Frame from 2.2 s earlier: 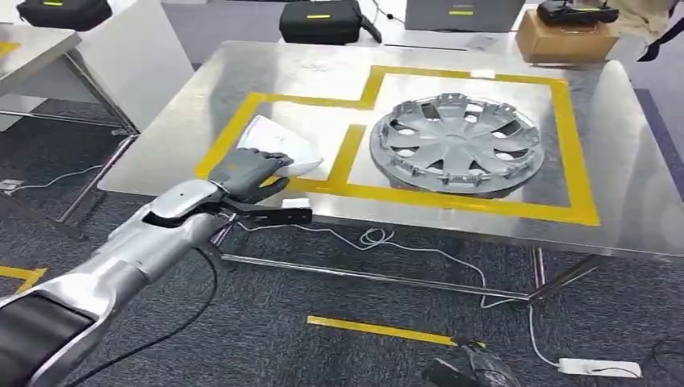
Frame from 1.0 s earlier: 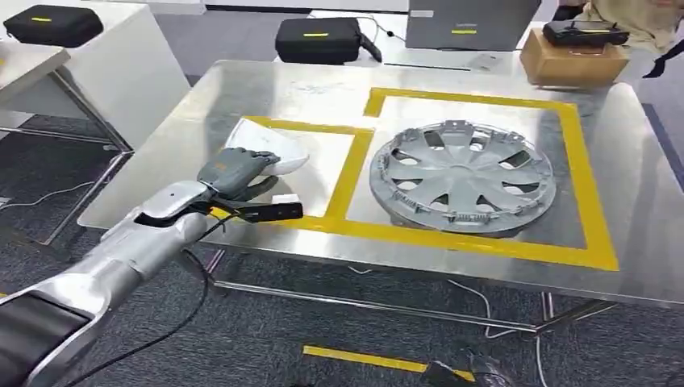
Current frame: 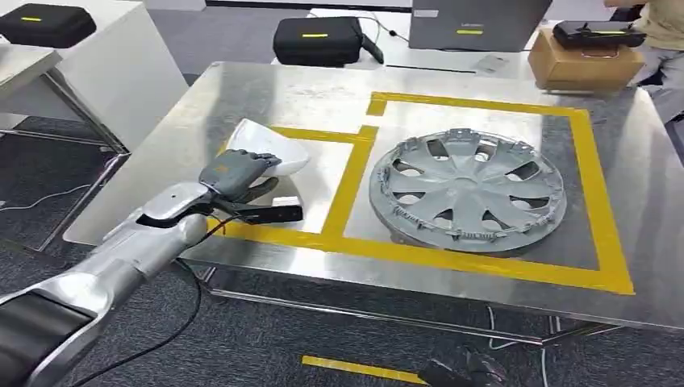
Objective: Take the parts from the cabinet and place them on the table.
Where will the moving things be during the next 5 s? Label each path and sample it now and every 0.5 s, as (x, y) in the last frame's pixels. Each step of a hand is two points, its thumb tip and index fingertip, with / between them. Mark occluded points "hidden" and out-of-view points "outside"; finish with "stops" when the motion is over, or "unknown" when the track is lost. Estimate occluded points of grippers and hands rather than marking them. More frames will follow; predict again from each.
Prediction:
white mirror cover: (265, 150) (263, 152) (261, 156) (260, 158) (268, 169) (263, 174) (269, 177) (260, 175) stops
left robot hand: (276, 180)/(281, 161) (273, 183)/(278, 164) (273, 187)/(278, 169) (273, 190)/(277, 172) (274, 201)/(287, 179) (284, 215)/(289, 160) (291, 210)/(288, 160) (288, 208)/(285, 159) (262, 195)/(253, 146) outside outside
right robot hand: (431, 362)/(462, 347) (432, 361)/(466, 351) (432, 361)/(466, 351) (432, 361)/(466, 351) (432, 361)/(466, 351) (432, 361)/(466, 351) (432, 361)/(466, 351) (432, 361)/(466, 351) (432, 361)/(466, 351) (438, 365)/(473, 355) (447, 369)/(482, 360)

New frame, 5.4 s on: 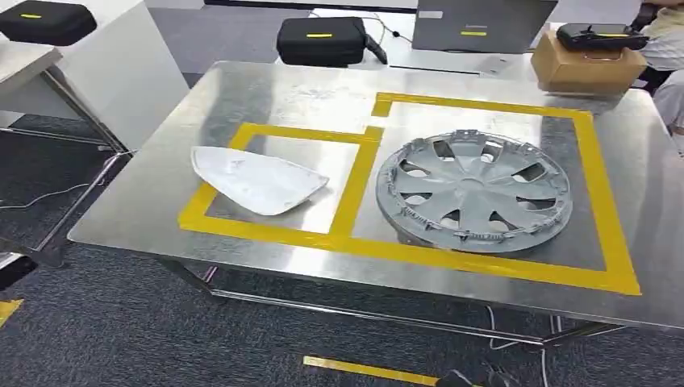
white mirror cover: (258, 180) (256, 181) (255, 182) (254, 183) (254, 183) (255, 182) (325, 163) (430, 135) hidden hidden hidden
grey hubcap: (473, 190) (475, 192) (476, 193) (477, 193) (477, 193) (477, 193) (529, 191) (607, 186) hidden hidden hidden
human hand on the left: outside outside outside outside outside (399, 153)/(383, 143) (388, 144)/(382, 134) (488, 103)/(478, 93) outside outside outside

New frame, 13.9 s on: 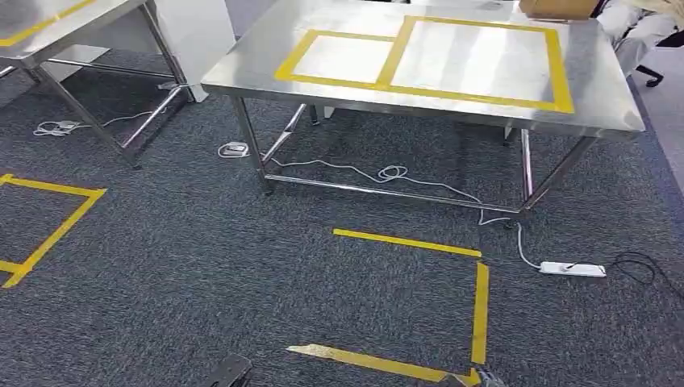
right robot hand: (450, 374)/(477, 366) (451, 374)/(477, 365) (452, 374)/(478, 365) (455, 376)/(481, 367) (460, 379)/(488, 373) (465, 380)/(494, 375) (463, 380)/(491, 374) (458, 377)/(487, 371) (455, 375)/(484, 368) (451, 373)/(479, 367) (447, 372)/(474, 366)

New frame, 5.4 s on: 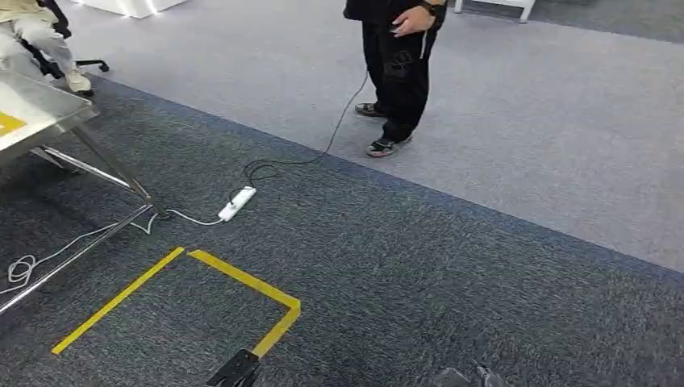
right robot hand: (449, 370)/(478, 363) (444, 369)/(468, 360) (446, 366)/(468, 357) (442, 365)/(467, 357) (439, 364)/(466, 358) (436, 363)/(465, 358) (436, 363)/(466, 358) (433, 363)/(463, 356) (434, 363)/(460, 353) (432, 363)/(455, 352) (432, 363)/(455, 351)
human hand with wristwatch: (392, 22)/(391, 33) (312, 24)/(313, 34) (219, 29)/(222, 38) outside outside outside outside outside outside outside outside

